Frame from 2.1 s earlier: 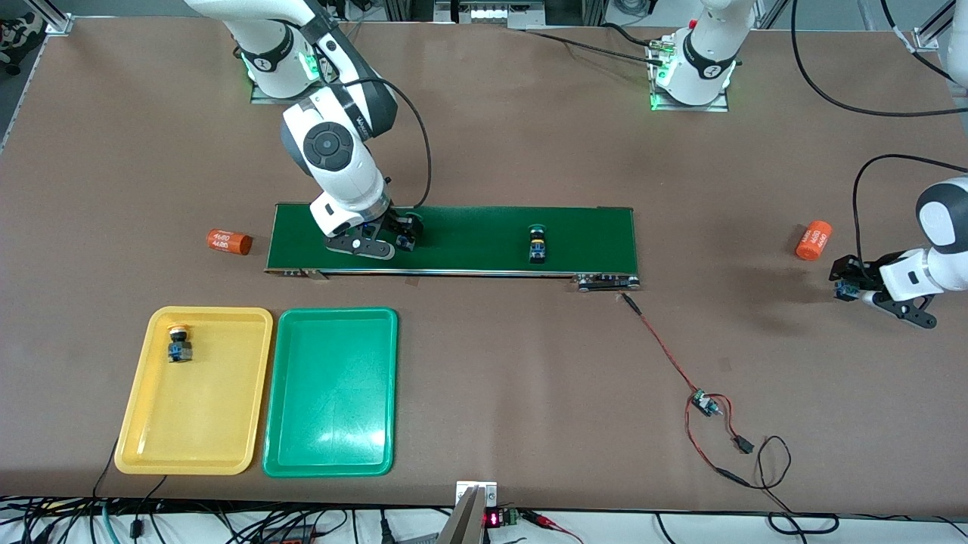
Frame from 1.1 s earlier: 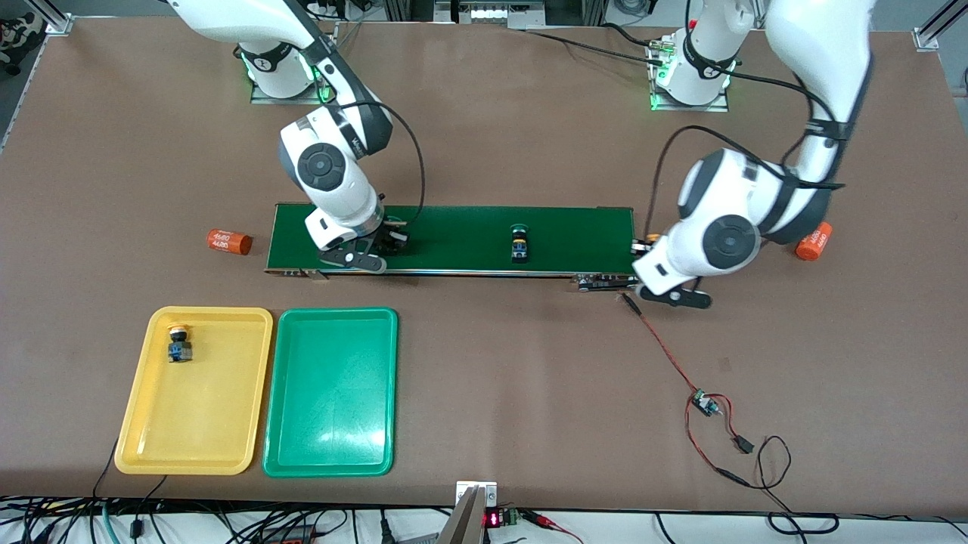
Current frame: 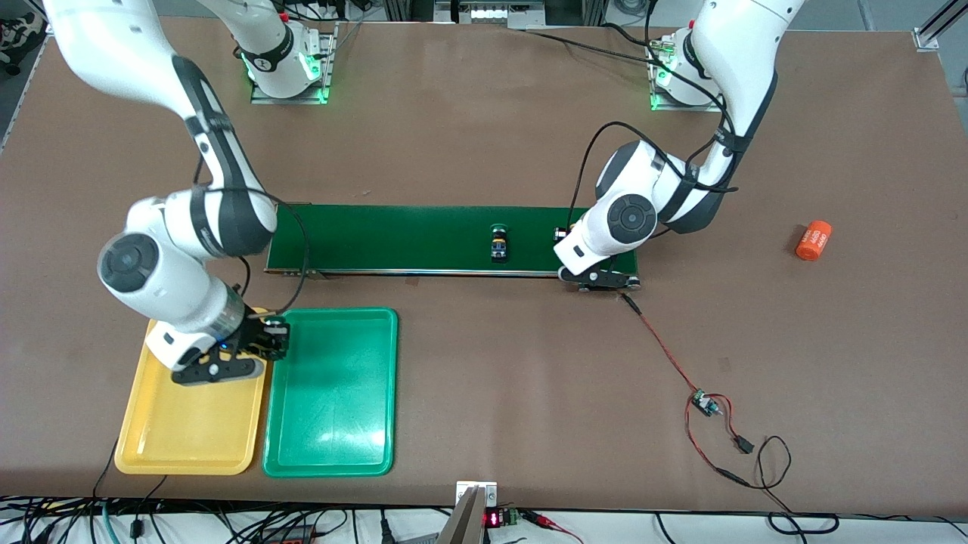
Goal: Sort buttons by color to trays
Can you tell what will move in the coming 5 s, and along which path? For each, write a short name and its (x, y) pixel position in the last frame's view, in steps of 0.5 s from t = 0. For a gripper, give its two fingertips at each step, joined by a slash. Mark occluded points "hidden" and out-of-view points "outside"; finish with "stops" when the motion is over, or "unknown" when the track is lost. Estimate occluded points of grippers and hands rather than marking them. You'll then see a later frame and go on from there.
green push button: (499, 243) (489, 243) (480, 243) (471, 243) (463, 243) (455, 243) (447, 243) (437, 243) (428, 243) (418, 243) (409, 243)
yellow push button: hidden hidden (561, 242) (554, 242) (546, 242) (538, 242) (530, 242) (520, 242) (511, 240) (502, 240) (492, 240)
orange cylinder: (814, 240) hidden hidden (814, 240) (814, 240) (814, 240) (814, 240) (812, 242) (806, 257) (757, 270) (689, 271)
robot's left gripper: (567, 241)/(586, 243) (569, 248)/(607, 255) (703, 263)/(743, 273) (758, 258)/(798, 274) (790, 241)/(825, 259) (800, 235)/(832, 256) (800, 228)/(831, 249) (802, 231)/(818, 243) (800, 245)/(816, 260) (760, 258)/(771, 278) (692, 265)/(697, 286)
robot's right gripper: (265, 354)/(281, 352) (294, 379)/(309, 376) (286, 385)/(319, 377) (291, 374)/(330, 367) (272, 329)/(317, 326) (292, 272)/(338, 273) (322, 260)/(366, 263) (356, 241)/(398, 243) (359, 226)/(401, 229) (373, 225)/(415, 230) (375, 227)/(416, 232)

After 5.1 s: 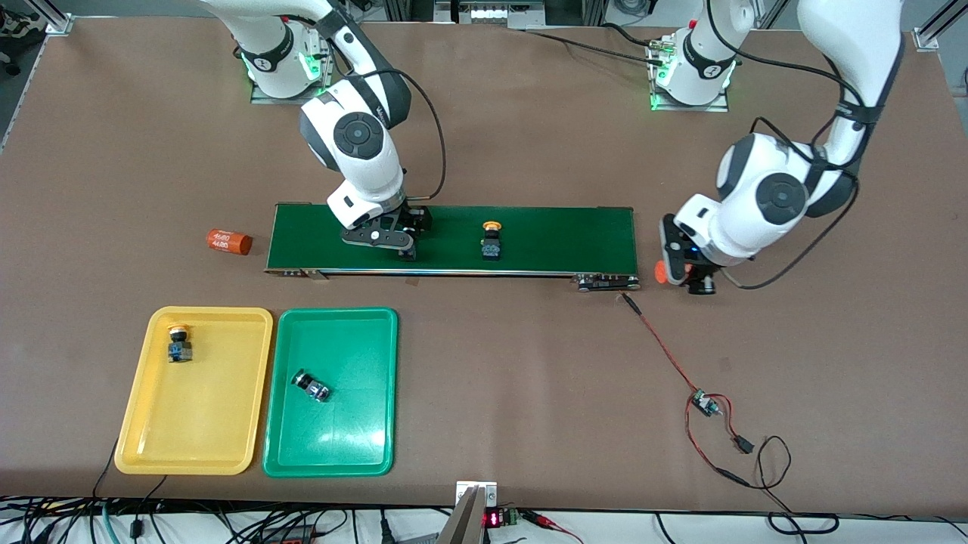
green push button: (407, 243) hidden hidden hidden hidden (346, 367) (356, 371) stops
yellow push button: (490, 240) (481, 240) (471, 240) (462, 240) (452, 240) (442, 240) (432, 240) (421, 240) (411, 240) (402, 240) (392, 240)
orange cylinder: (675, 270) (638, 253) (613, 239) (607, 232) (607, 230) (607, 230) (607, 231) (595, 229) (584, 228) (574, 228) (565, 228)
robot's left gripper: (681, 263)/(685, 284) (632, 249)/(631, 269) (623, 233)/(621, 253) (611, 224)/(609, 245) (612, 222)/(610, 243) (611, 221)/(609, 242) (612, 219)/(609, 245) (636, 229)/(638, 270) (715, 253)/(730, 297) (778, 271)/(807, 315) (757, 278)/(801, 306)
robot's right gripper: (375, 228)/(416, 232) (378, 236)/(416, 240) (389, 243)/(404, 245) (370, 256)/(386, 259) (279, 306)/(297, 306) (335, 361)/(351, 359) (351, 368)/(366, 364) (337, 364)/(375, 358) (319, 332)/(360, 328) (312, 295)/(357, 294) (296, 257)/(340, 258)

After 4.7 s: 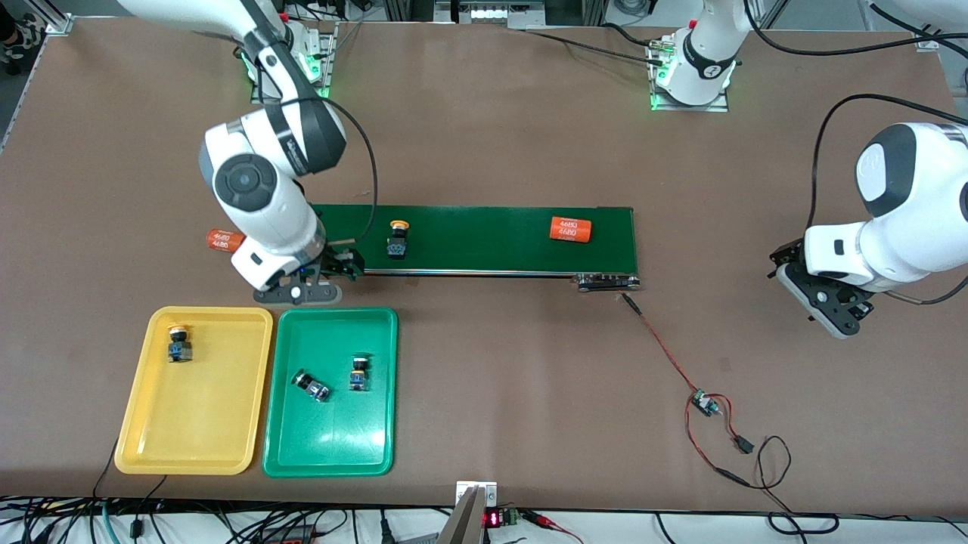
yellow push button: (398, 240) (388, 240) (377, 240) hidden hidden hidden hidden hidden hidden hidden hidden
orange cylinder: (570, 228) (560, 228) (550, 228) (541, 228) (532, 229) (522, 234) (512, 233) (503, 233) (494, 233) (484, 233) (474, 232)
robot's left gripper: (772, 276)/(809, 314) (751, 281)/(796, 302) (767, 283)/(816, 290) (798, 262)/(850, 261) (796, 250)/(851, 249) (799, 252)/(854, 250) (836, 235)/(895, 234) (833, 229)/(892, 227) stops
robot's right gripper: (304, 278)/(349, 277) (298, 250)/(341, 253) (321, 237)/(362, 243) (334, 244)/(375, 245) (340, 249)/(380, 249) (326, 257)/(362, 255) (333, 258)/(351, 257) (295, 268)/(314, 267) (202, 314)/(224, 308) (194, 368)/(213, 358) (192, 379)/(210, 370)

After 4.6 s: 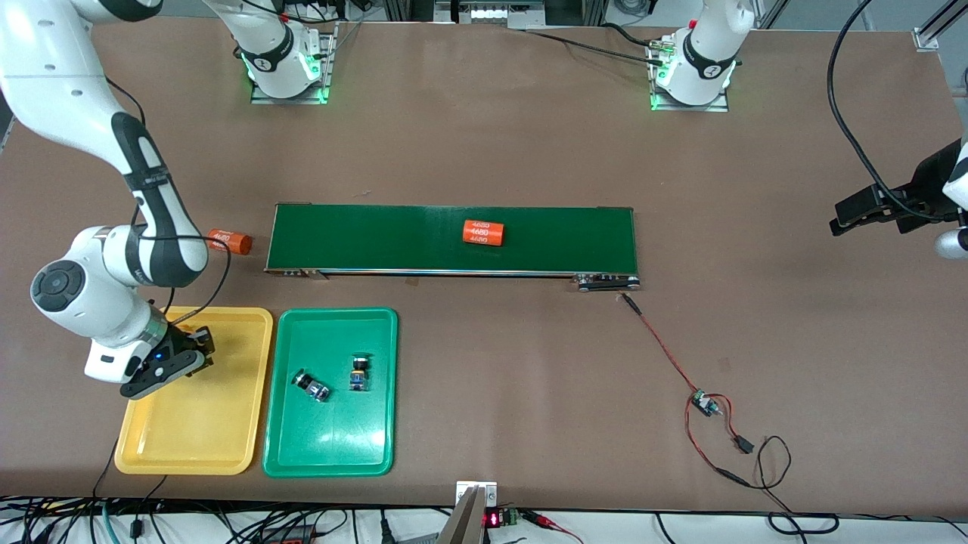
orange cylinder: (482, 233) (473, 232) (463, 232) (453, 231) (444, 231) (435, 231) (425, 231) (416, 231) (407, 231) (397, 231) (388, 231)
robot's right gripper: (190, 372)/(208, 362) (192, 380)/(210, 370) (187, 384)/(223, 364) (181, 366)/(224, 347) (149, 324)/(199, 314) (117, 269)/(174, 268) (85, 222)/(148, 222) (92, 198)/(157, 197) (89, 182)/(153, 183) (83, 164)/(147, 166) (87, 170)/(150, 171)

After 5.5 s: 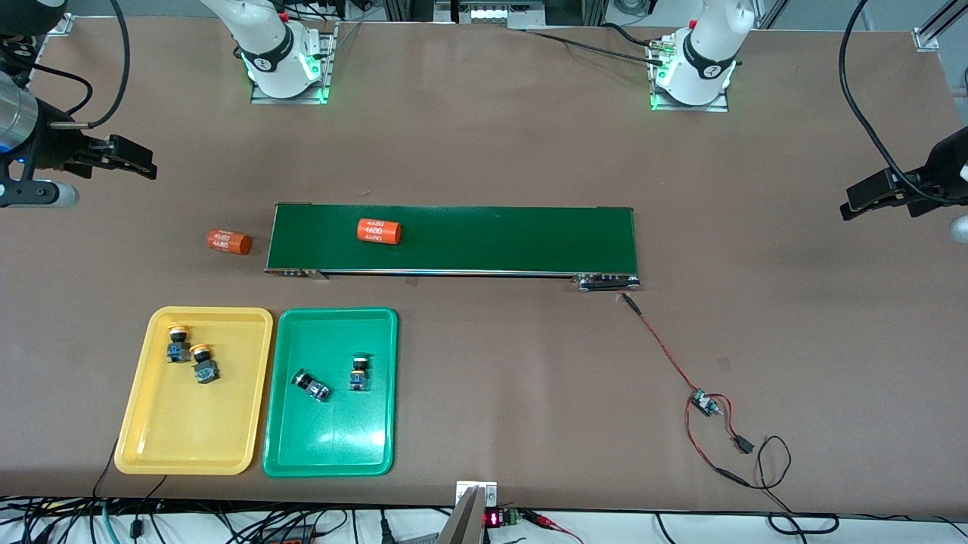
orange cylinder: (378, 231) (369, 231) (360, 230) (351, 230) (341, 230) (332, 230) (323, 230) (314, 230) (305, 230) (296, 229) (287, 228)
robot's right gripper: (92, 173)/(151, 174) (88, 173)/(146, 175) (83, 173)/(141, 176) (78, 175)/(136, 182) (81, 179)/(138, 185) (96, 180)/(154, 184) (127, 181)/(185, 180) (139, 181)/(197, 179) (140, 181)/(197, 180) (130, 181)/(187, 183) (122, 181)/(178, 184)

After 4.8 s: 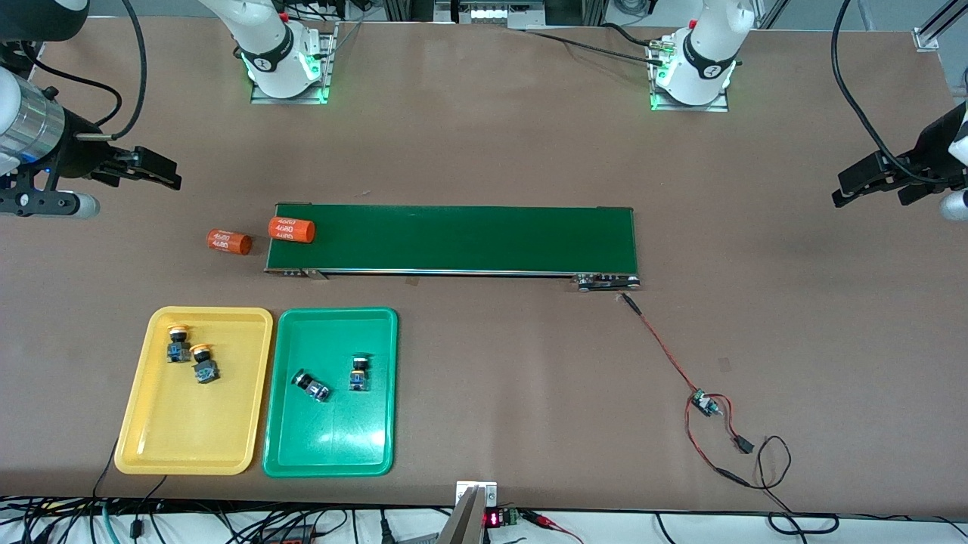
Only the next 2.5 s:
orange cylinder: (290, 228) (282, 228) (273, 228) (259, 232) (257, 223) (256, 212)

